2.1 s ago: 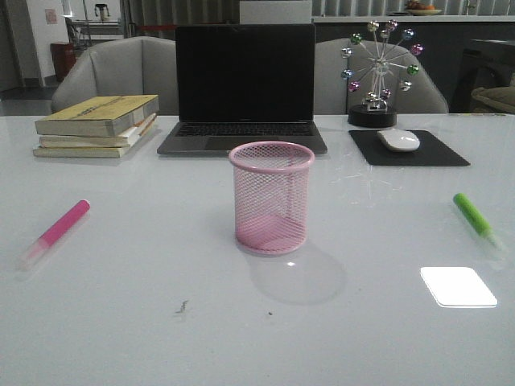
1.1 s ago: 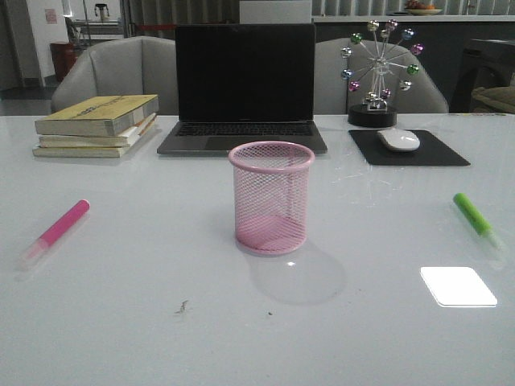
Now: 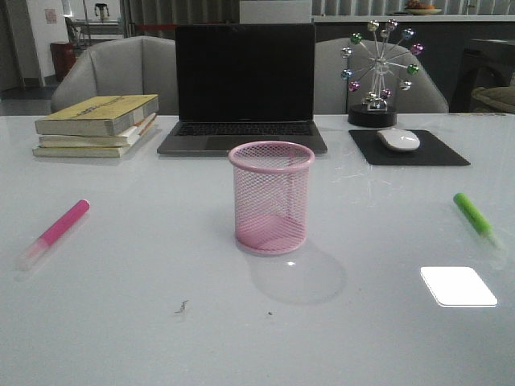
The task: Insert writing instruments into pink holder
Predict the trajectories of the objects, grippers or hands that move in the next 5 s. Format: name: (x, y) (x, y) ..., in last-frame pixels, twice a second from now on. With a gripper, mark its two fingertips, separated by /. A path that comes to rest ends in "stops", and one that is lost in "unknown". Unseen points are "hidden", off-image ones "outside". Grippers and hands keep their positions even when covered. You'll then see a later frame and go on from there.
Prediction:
green pen: (479, 222) (479, 222) (479, 222) (479, 222) (479, 222) (479, 222) (488, 224) (477, 217) (387, 81) (314, 43) (272, 112)
robot's right gripper: outside outside outside (513, 70)/outside (475, 190)/outside (470, 229)/outside (476, 234)/(510, 239) (473, 228)/(497, 231) (389, 43)/(411, 45) (272, 13)/(295, 14) (248, 115)/(270, 112)

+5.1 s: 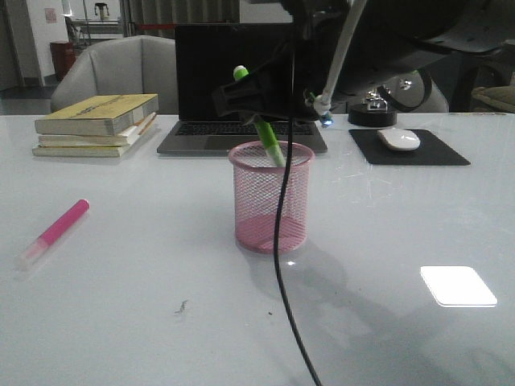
green pen: (263, 126) (267, 181) (270, 183) stops
robot's left gripper: outside outside outside outside outside outside outside/(36, 97) (43, 191)/(76, 193) (50, 208)/(83, 210) (53, 224)/(85, 226) (55, 222)/(87, 224)
robot's right gripper: (248, 118)/(270, 115) (243, 128)/(281, 123) (387, 9)/(430, 9) outside outside outside stops

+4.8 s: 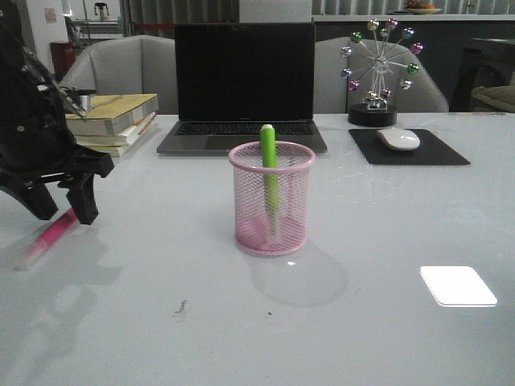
green pen: (271, 184) (271, 184) (271, 184) (271, 184) (271, 184) (271, 184) (271, 184) (271, 184) (259, 179) (264, 179) (264, 179)
pink pen: (54, 233) (54, 233) (54, 233) (46, 232) (104, 186) (180, 131) (256, 75) (285, 118) (277, 181) stops
robot's left gripper: (54, 222)/(86, 224) (55, 222)/(87, 224) (52, 230)/(84, 233) (57, 236)/(72, 238) (101, 178)/(115, 179) (197, 24)/(212, 23) (271, 22)/(289, 19) (292, 96)/(310, 96) (281, 86)/(322, 84) outside outside

